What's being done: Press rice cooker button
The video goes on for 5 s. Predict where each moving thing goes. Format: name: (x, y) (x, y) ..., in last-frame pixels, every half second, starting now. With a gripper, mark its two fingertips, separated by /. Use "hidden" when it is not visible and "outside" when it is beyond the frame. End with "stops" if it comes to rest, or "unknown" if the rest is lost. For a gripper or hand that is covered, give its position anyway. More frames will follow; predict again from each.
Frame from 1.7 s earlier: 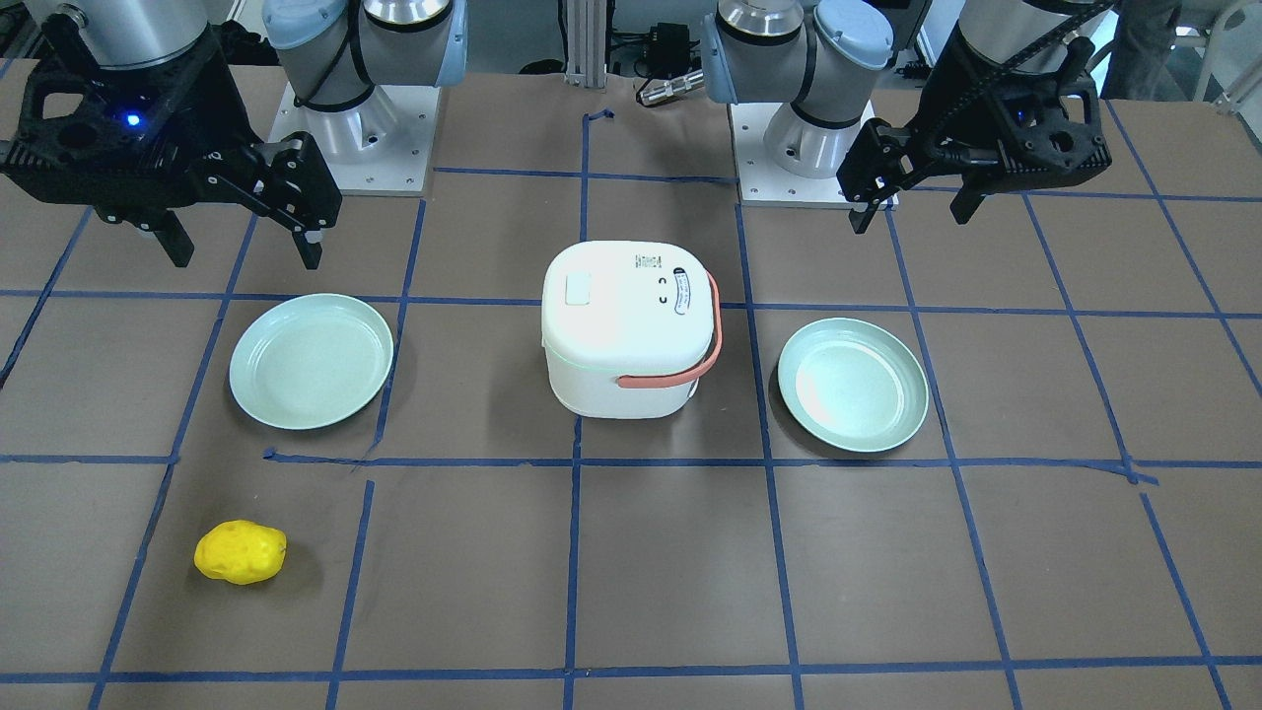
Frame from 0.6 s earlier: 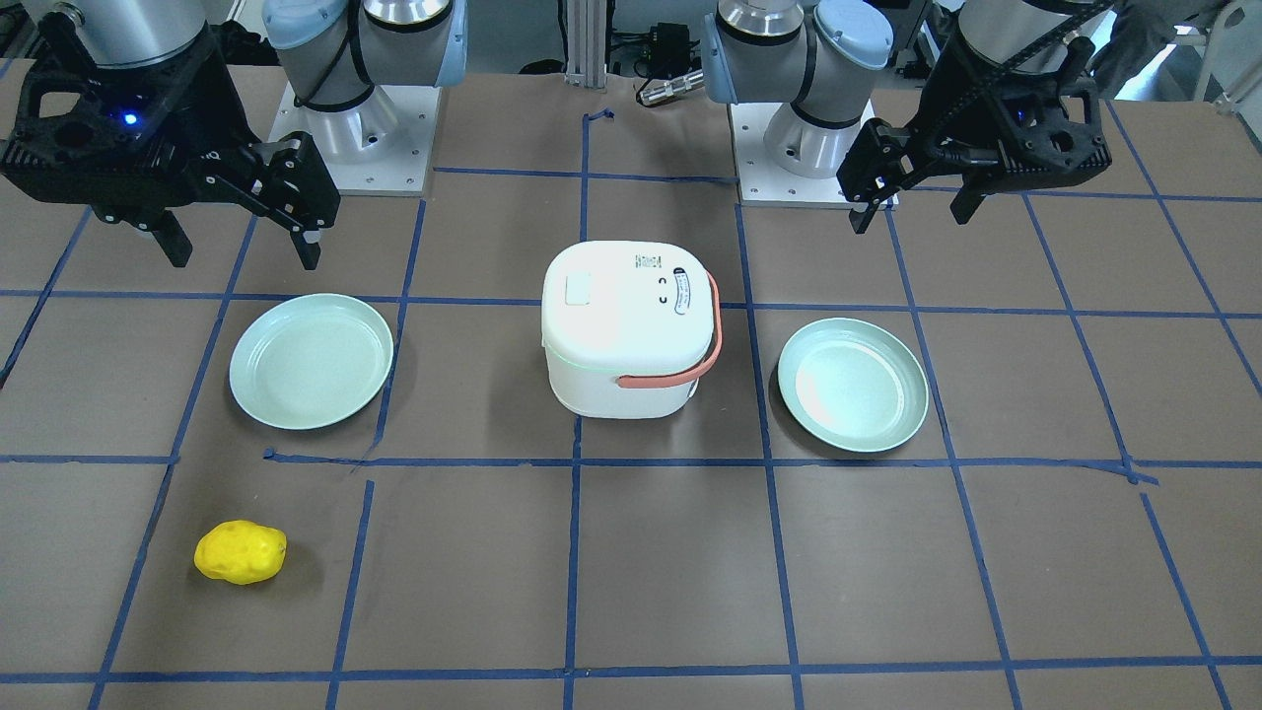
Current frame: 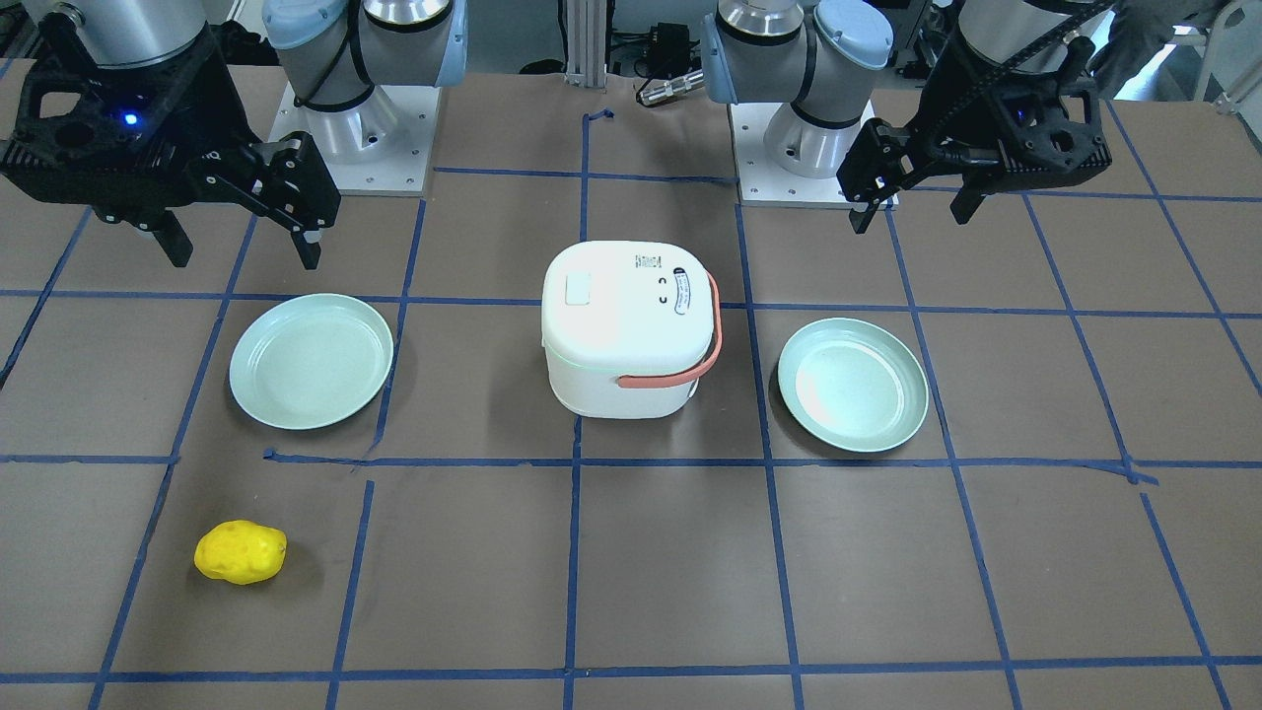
robot's right gripper: (308, 263)/(189, 258) (315, 263)/(198, 258) (349, 268)/(235, 259) (363, 273)/(251, 264) (441, 264)/(350, 253) (526, 261)/(461, 251) (543, 259)/(505, 252) (566, 266)/(533, 260) (570, 270)/(555, 267) (570, 274)/(559, 272) (576, 275)/(565, 273)

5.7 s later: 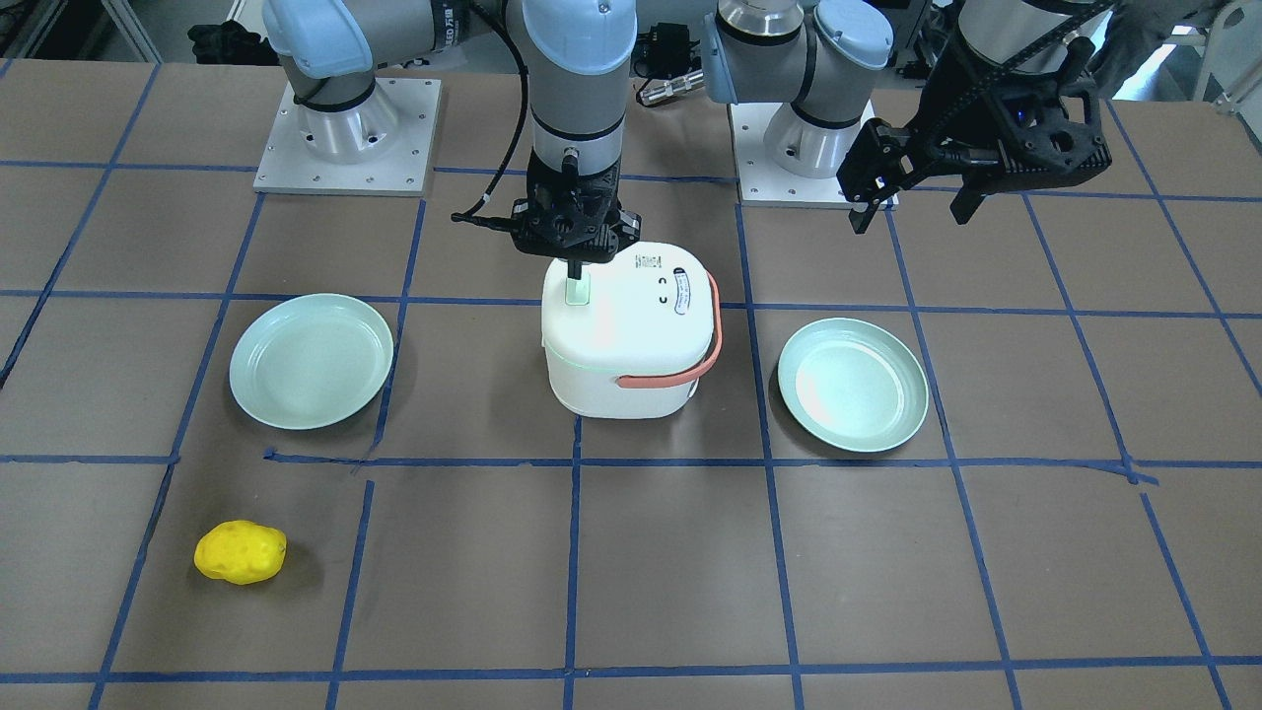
white rice cooker lid: (627, 302) (627, 302) (627, 302) (627, 302) (661, 282) (698, 261) (718, 248) stops
robot's right gripper: (571, 275)/(571, 275) (569, 279)/(569, 279) (570, 282)/(570, 282) (570, 283)/(570, 283) (571, 285)/(570, 284) (563, 253)/(559, 252) (473, 276)/(398, 274) (379, 283)/(266, 283) (317, 281)/(198, 284) (307, 282)/(187, 287) (306, 284)/(187, 289)

